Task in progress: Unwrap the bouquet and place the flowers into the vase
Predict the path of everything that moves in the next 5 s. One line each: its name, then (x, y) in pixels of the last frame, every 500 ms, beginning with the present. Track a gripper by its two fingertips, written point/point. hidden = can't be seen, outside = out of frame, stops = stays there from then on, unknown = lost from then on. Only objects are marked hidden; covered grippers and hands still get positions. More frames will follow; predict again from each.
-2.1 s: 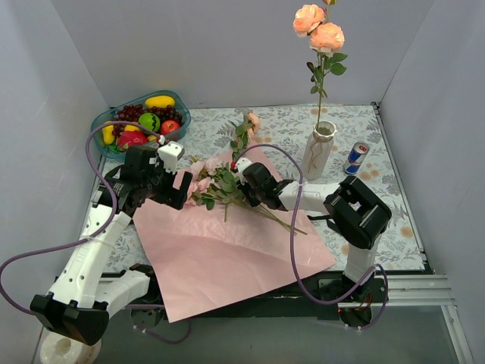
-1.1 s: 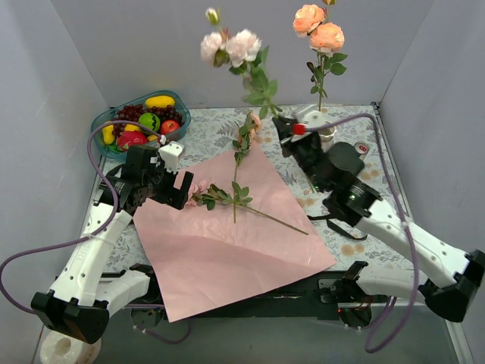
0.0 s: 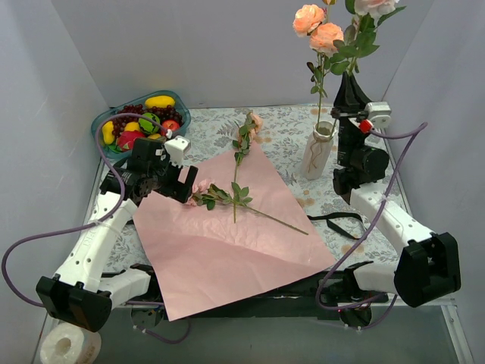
pale pink rose stem with bud: (361, 44) (351, 47) (354, 43) (358, 41) (355, 49) (349, 78) (350, 90) stops
robot's left gripper: (165, 180)/(191, 192) (170, 178)/(195, 191) (173, 182)/(197, 194) (174, 181)/(197, 194) (174, 178)/(197, 191) (173, 170)/(198, 183) (171, 168)/(197, 180) (169, 171)/(196, 181) (167, 169)/(194, 180) stops
robot's right gripper: (349, 71)/(351, 71) (340, 79)/(342, 79) (350, 66)/(351, 66) (347, 59)/(349, 59) (340, 81)/(342, 81) (348, 84)/(375, 84) (300, 116)/(328, 103) (252, 196)/(264, 179) (249, 216)/(257, 199) (245, 211)/(252, 196) (240, 203)/(243, 199)

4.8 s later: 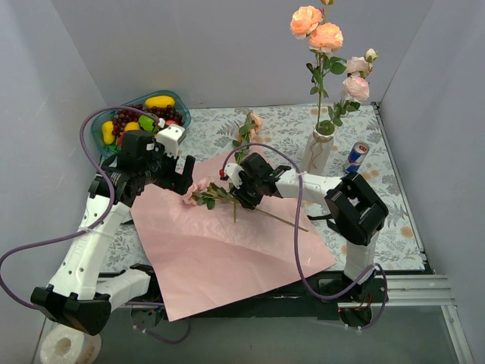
deep pink rose stem: (231, 200) (228, 200) (220, 163) (285, 44) (323, 41) (341, 48) (353, 58) (340, 91) (347, 123) (351, 120) (353, 119)
robot's left gripper: (165, 169)/(192, 181) (161, 169)/(189, 182) (160, 171)/(187, 184) (158, 159)/(187, 174) (163, 163)/(191, 177) (165, 163)/(193, 176) (164, 160)/(192, 174) (163, 162)/(190, 177) (164, 163)/(191, 178) stops
robot's right gripper: (243, 206)/(247, 199) (237, 207)/(239, 203) (222, 168)/(222, 168) (286, 65)/(286, 65) (325, 57)/(325, 57) (340, 67)/(340, 67) (344, 80)/(344, 80) (320, 88)/(351, 84) (348, 70)/(387, 65) (321, 25)/(365, 9) (227, 117)/(253, 109)

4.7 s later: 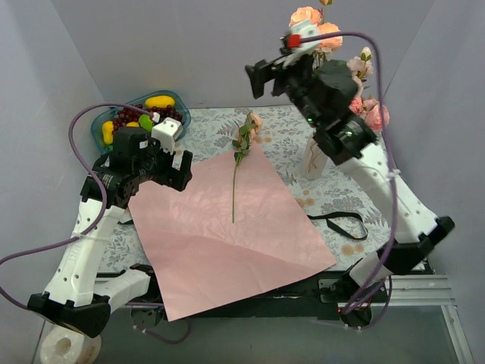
peach rose stem: (244, 152) (244, 152) (244, 152) (244, 152) (243, 152) (240, 150) (248, 128) (288, 53) (333, 46) (340, 46) (347, 47)
robot's right gripper: (248, 65)/(281, 49) (224, 149)/(247, 144) (231, 148)/(255, 148) (231, 156)/(251, 157) (234, 162)/(247, 162) (240, 162)/(240, 162) (238, 138)/(238, 138) (291, 69)/(291, 69) (333, 61)/(333, 61) (334, 60)/(334, 60) (325, 66)/(325, 66)

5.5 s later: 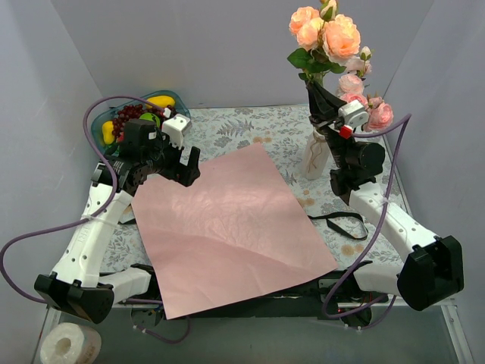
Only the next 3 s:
peach rose stem: (324, 58) (329, 58) (335, 68) (333, 97) (327, 117) stops
robot's left gripper: (175, 160)/(200, 173) (174, 159)/(200, 173) (173, 160)/(199, 174) (172, 154)/(198, 168) (170, 154)/(197, 167) (164, 152)/(193, 160) (161, 179)/(190, 186)
robot's right gripper: (311, 76)/(311, 76) (318, 78)/(318, 78) (325, 91)/(325, 91) (313, 98)/(340, 96) (317, 108)/(350, 103) (313, 159)/(341, 147) (315, 200)/(341, 194)

